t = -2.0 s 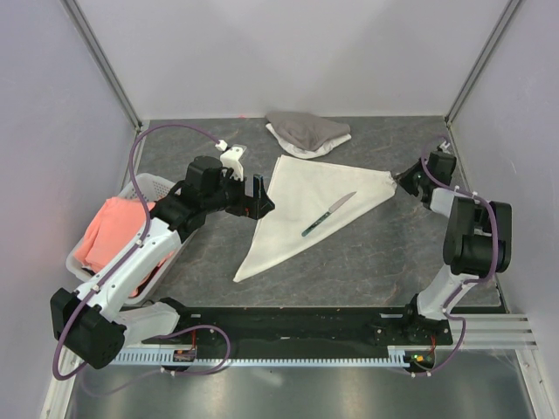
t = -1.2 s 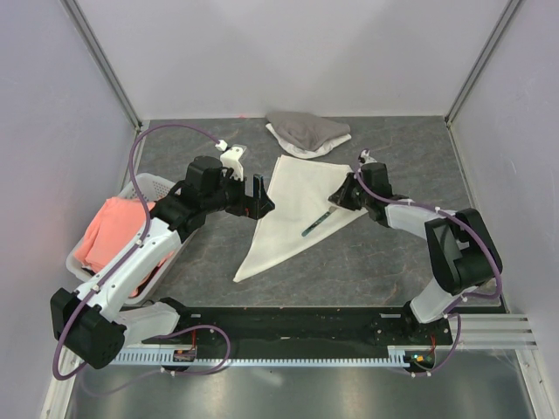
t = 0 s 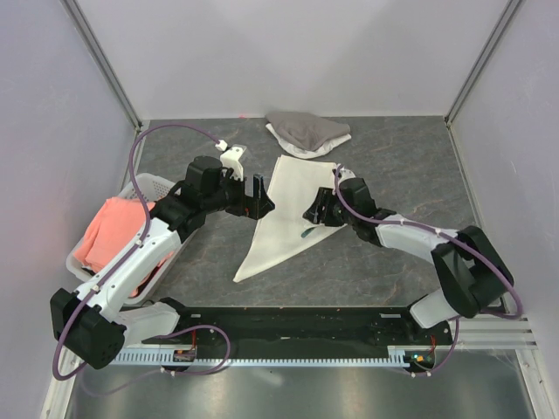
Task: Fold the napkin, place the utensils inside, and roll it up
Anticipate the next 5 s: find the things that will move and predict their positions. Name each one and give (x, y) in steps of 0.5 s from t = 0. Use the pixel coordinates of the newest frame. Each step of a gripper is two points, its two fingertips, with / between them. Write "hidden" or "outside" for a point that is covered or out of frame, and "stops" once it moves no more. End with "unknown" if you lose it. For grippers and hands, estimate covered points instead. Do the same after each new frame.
cream cloth napkin: (302, 208) (302, 208) (302, 208) (302, 208) (302, 208) (302, 208) (302, 208) (303, 208) (306, 205) (311, 202) (313, 199)
robot's left gripper: (249, 198)/(273, 205) (231, 190)/(256, 192) (218, 184)/(243, 185) (219, 184)/(244, 185) stops
robot's right gripper: (304, 215)/(316, 216) (278, 240)/(292, 230) (242, 280)/(249, 260) (237, 284)/(240, 265) (237, 285)/(238, 273) (239, 280)/(239, 277) (238, 277)/(238, 277) (242, 246)/(242, 246) (279, 218)/(279, 218) (322, 200)/(322, 200) (345, 194)/(345, 194)

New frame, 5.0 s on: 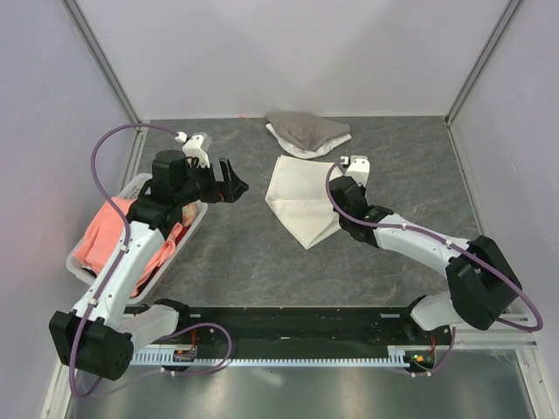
cream cloth napkin: (314, 199) (315, 198) (315, 198) (315, 198) (315, 198) (315, 200) (314, 204) (314, 212) (316, 218) stops
robot's left gripper: (222, 185)/(247, 186) (223, 185)/(247, 186) (223, 185)/(247, 186) (223, 185)/(248, 186) (224, 186)/(248, 187) (225, 187)/(249, 188) (238, 210)/(258, 205) (263, 242)/(281, 238) (265, 247)/(279, 243) (274, 250)/(284, 247) (276, 253)/(282, 252)
robot's right gripper: (345, 194)/(345, 194) (358, 195)/(358, 195) (362, 200)/(362, 200) (356, 194)/(380, 198) (361, 201)/(379, 205) (366, 208)/(368, 209) (367, 215)/(367, 215) (349, 247)/(349, 247) (350, 256)/(350, 256) stops

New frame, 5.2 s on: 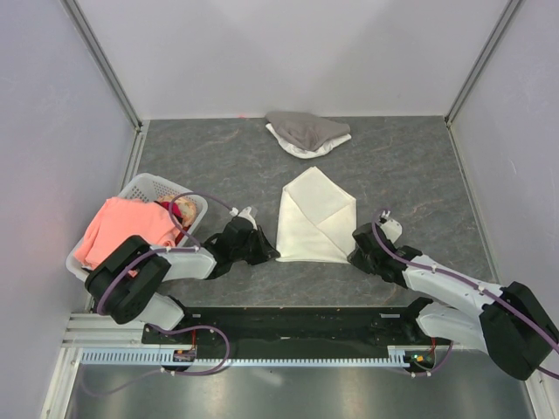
cream cloth napkin: (316, 220) (314, 222) (312, 223) (310, 224) (307, 225) (307, 225) (306, 226) (306, 228) (307, 232) stops
robot's left gripper: (279, 254)/(279, 254) (276, 256)/(276, 256) (269, 253)/(269, 253) (268, 252)/(268, 252) (262, 248)/(262, 248) (258, 247)/(263, 244) (246, 249)/(258, 244) (248, 252)/(265, 253) (247, 252)/(263, 254) (249, 247)/(262, 248) (256, 243)/(261, 244)
robot's right gripper: (349, 257)/(353, 260) (316, 242)/(335, 241) (270, 269)/(288, 254) (271, 263)/(287, 250) (292, 256)/(301, 251) (300, 256)/(300, 256) (293, 255)/(293, 255) (288, 260)/(288, 260) stops

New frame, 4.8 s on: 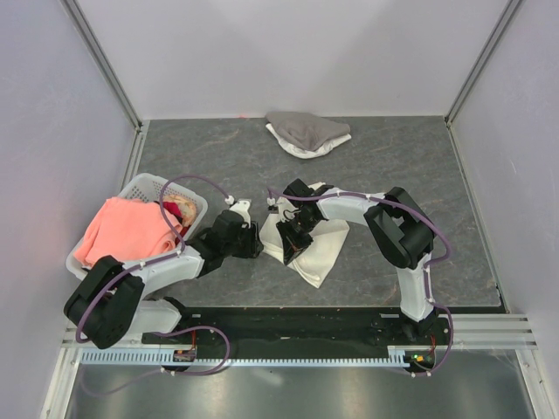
robot's left gripper: (252, 244)/(262, 246) (259, 244)/(259, 244) (262, 243)/(262, 243) (264, 247)/(264, 247) (263, 250)/(263, 250) (263, 251)/(263, 251) (257, 250)/(264, 251) (244, 245)/(260, 244) (250, 239)/(264, 238) (250, 239)/(266, 238) (255, 237)/(265, 237)
robot's right gripper: (286, 263)/(286, 263) (286, 263)/(286, 263) (288, 261)/(301, 254) (291, 264)/(306, 250) (291, 261)/(306, 248) (287, 255)/(291, 251) (291, 249)/(291, 249) (287, 249)/(287, 249) (285, 250)/(285, 250) stops

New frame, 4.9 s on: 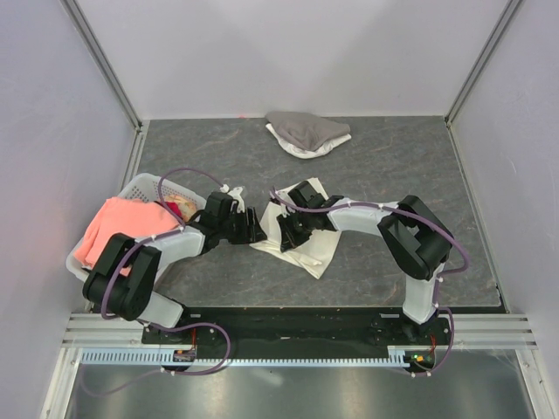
robot's left gripper: (254, 237)/(266, 237) (261, 238)/(261, 238) (263, 239)/(263, 239) (262, 241)/(262, 241) (262, 242)/(262, 242) (261, 243)/(261, 243) (249, 242)/(264, 241) (239, 247)/(255, 247) (243, 242)/(256, 242) (248, 240)/(255, 240) (257, 239)/(257, 239)
robot's right gripper: (283, 250)/(283, 250) (283, 250)/(283, 250) (291, 256)/(300, 251) (299, 268)/(312, 255) (296, 268)/(310, 251) (303, 267)/(307, 261) (301, 272)/(301, 272) (296, 275)/(296, 275) (297, 274)/(297, 274) (299, 274)/(299, 274) (302, 270)/(304, 270)

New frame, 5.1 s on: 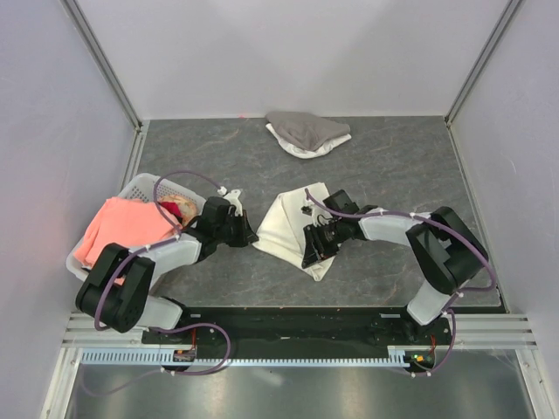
cream cloth napkin: (300, 229) (301, 231) (300, 232) (299, 233) (296, 236) (294, 240) (293, 241) (292, 240) (291, 235) stops
robot's left gripper: (257, 238)/(257, 238) (257, 242)/(257, 242) (257, 246)/(257, 246) (258, 247)/(258, 247) (247, 243)/(263, 241) (239, 253)/(255, 251) (240, 247)/(254, 244) (248, 249)/(248, 249) (252, 248)/(252, 248) (253, 251)/(253, 251) (254, 252)/(254, 252)
robot's right gripper: (303, 266)/(308, 264) (295, 259)/(309, 243) (281, 265)/(289, 250) (283, 263)/(289, 251) (282, 259)/(283, 256) (277, 265)/(278, 263) (276, 268)/(277, 267) (276, 268)/(277, 266) (281, 259)/(291, 245) (271, 270)/(279, 251) (276, 265)/(281, 253)

